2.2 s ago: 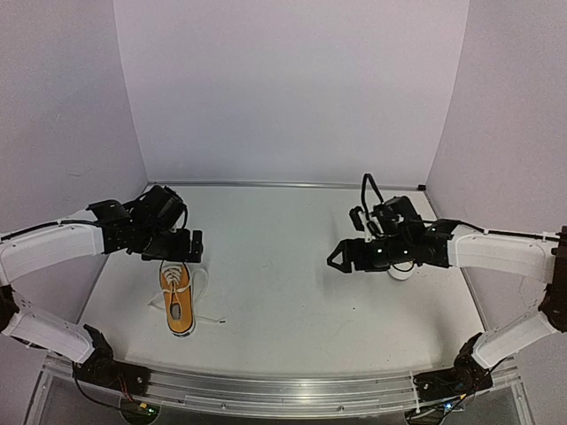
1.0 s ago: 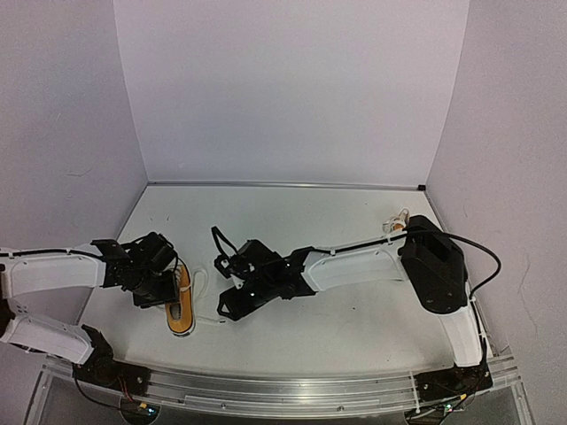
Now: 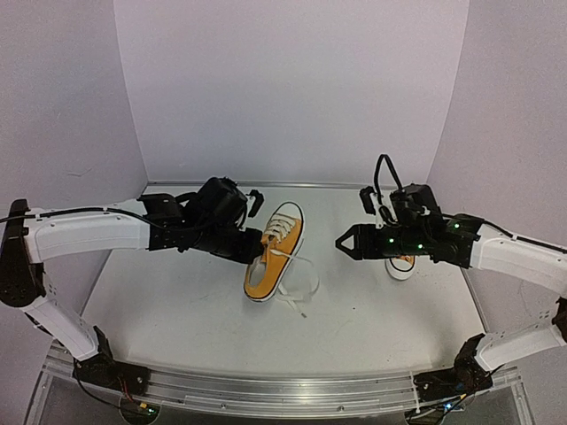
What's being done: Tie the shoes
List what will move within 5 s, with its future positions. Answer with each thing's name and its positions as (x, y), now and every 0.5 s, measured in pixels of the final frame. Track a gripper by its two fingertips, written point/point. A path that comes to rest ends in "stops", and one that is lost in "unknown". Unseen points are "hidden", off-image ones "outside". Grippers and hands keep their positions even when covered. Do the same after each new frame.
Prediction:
orange sneaker with white laces: (274, 251) (262, 271) (258, 266) (255, 262) (252, 257) (233, 239) (233, 240) (277, 282) (285, 285) stops
left gripper: (263, 251)/(260, 249) (249, 274)/(247, 272) (246, 270)/(243, 267) (242, 265)/(240, 263) (239, 260)/(237, 257) (221, 242)/(218, 240) (221, 244)/(219, 241) (266, 284)/(263, 282) (261, 277)/(256, 273) (221, 260)/(214, 252) (207, 267)/(199, 261)
right gripper: (336, 245)/(336, 242) (322, 288)/(323, 283) (305, 300)/(306, 295) (292, 305)/(293, 299) (279, 307)/(279, 302) (255, 294)/(255, 291) (272, 280)/(272, 278) (343, 273)/(343, 271) (354, 277)/(354, 274) (359, 286)/(361, 280) (359, 300)/(365, 290)

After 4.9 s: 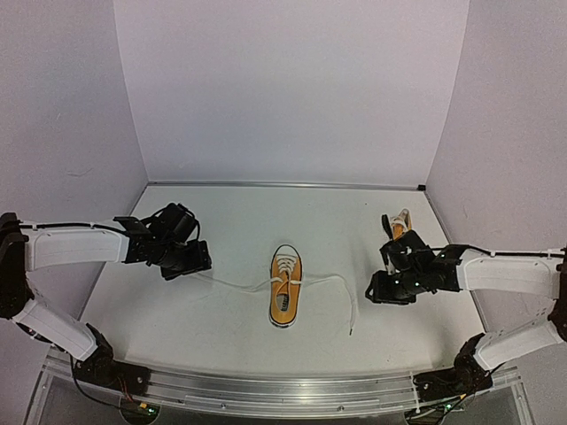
left gripper: (209, 267)/(200, 260) (203, 270)/(194, 265) (200, 277)/(190, 269) (209, 265)/(204, 261) (208, 260)/(206, 258) (202, 255)/(201, 254) (196, 257)/(195, 255) (209, 263)/(208, 261) (226, 258)/(225, 256) (240, 255)/(240, 253) (254, 258)/(253, 256)
right gripper: (365, 297)/(371, 288) (342, 308)/(346, 297) (337, 301)/(340, 295) (348, 302)/(349, 298) (354, 293)/(355, 290) (307, 237)/(308, 234) (237, 250)/(237, 247) (254, 241)/(256, 236) (275, 259)/(277, 256) (282, 271)/(283, 268) (284, 270)/(285, 268)

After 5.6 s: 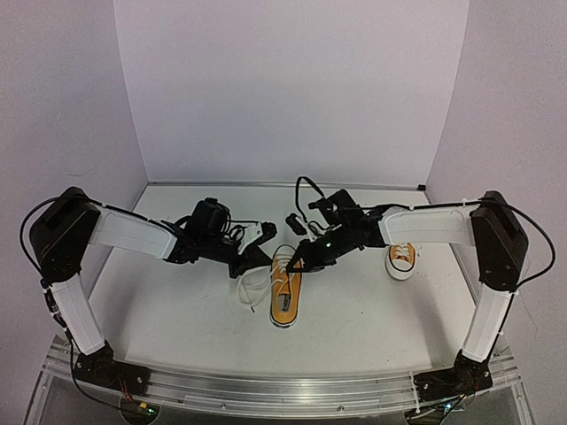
left gripper: (272, 262)/(271, 260) (282, 278)/(281, 276) (285, 279)/(284, 277) (288, 277)/(287, 275) (291, 275)/(290, 273) (291, 274)/(291, 273) (291, 274)/(291, 273) (291, 275)/(290, 272) (279, 270)/(274, 258) (253, 267)/(240, 248) (254, 320)/(246, 300)
right gripper: (286, 270)/(287, 268) (287, 269)/(288, 267) (289, 270)/(290, 267) (291, 271)/(292, 267) (293, 272)/(294, 267) (293, 273)/(294, 268) (292, 274)/(293, 270) (294, 273)/(294, 271) (298, 266)/(298, 264) (318, 248)/(318, 246) (341, 244)/(341, 242)

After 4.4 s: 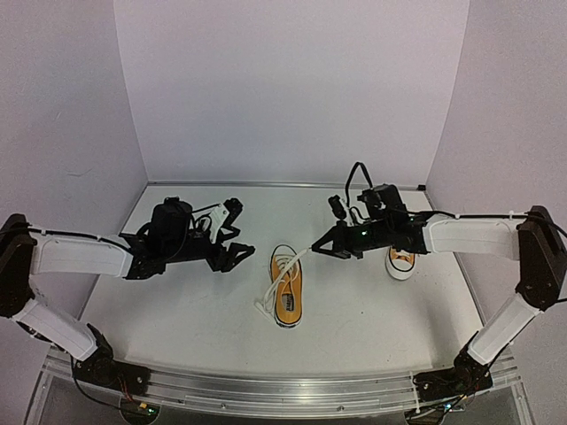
left gripper: (254, 250)/(240, 231) (249, 314)/(241, 295) (265, 321)/(257, 303) (272, 321)/(266, 307) (265, 326)/(260, 310) (267, 324)/(264, 312) (259, 311)/(257, 308) (220, 245)/(219, 244) (175, 234)/(173, 232) (174, 256)/(173, 254) (168, 265)/(166, 263)
right gripper: (311, 249)/(311, 247) (338, 245)/(338, 244) (343, 244)/(343, 242) (345, 247)/(345, 245) (345, 247)/(345, 245) (345, 248)/(345, 246) (349, 252)/(349, 251) (377, 254)/(377, 252) (411, 267)/(411, 266) (424, 289)/(424, 287) (424, 295)/(425, 293)

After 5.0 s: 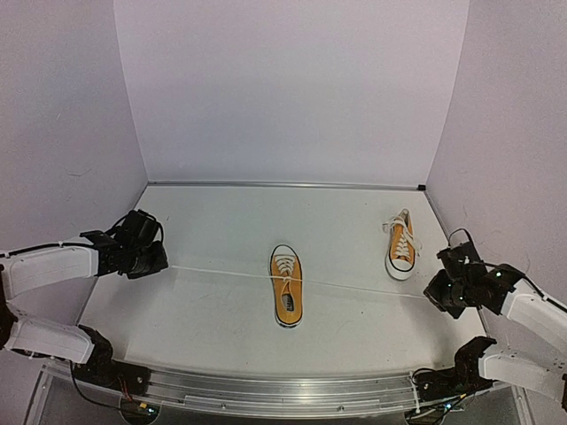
left gripper: (167, 266)/(166, 264) (172, 270)/(167, 267) (187, 278)/(175, 272) (229, 281)/(217, 270) (256, 288)/(248, 276) (262, 292)/(258, 283) (266, 288)/(265, 283) (274, 276)/(273, 274) (280, 268)/(279, 266) stops
right gripper: (424, 295)/(425, 293) (414, 298)/(419, 299) (398, 293)/(410, 298) (381, 266)/(385, 263) (374, 266)/(377, 261) (373, 268)/(376, 263) (373, 271)/(376, 265) (372, 283)/(380, 280) (369, 304)/(386, 305) (352, 294)/(371, 297) (345, 293)/(360, 297)

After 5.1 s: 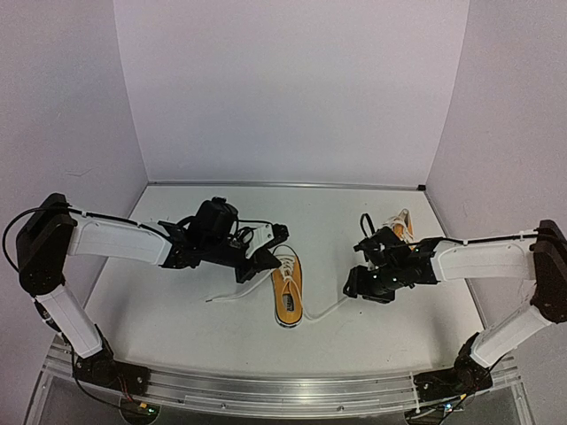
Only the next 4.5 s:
left gripper: (282, 265)/(281, 263) (282, 266)/(281, 264) (282, 273)/(281, 271) (284, 278)/(283, 277) (287, 279)/(286, 277) (286, 280)/(285, 278) (289, 279)/(288, 278) stops
right gripper: (344, 292)/(357, 297) (338, 290)/(345, 292) (328, 278)/(331, 280) (288, 232)/(289, 231) (245, 211)/(245, 207) (246, 234)/(248, 229) (289, 241)/(291, 236) (291, 266)/(293, 261) (291, 271)/(292, 267) (291, 270)/(291, 268)

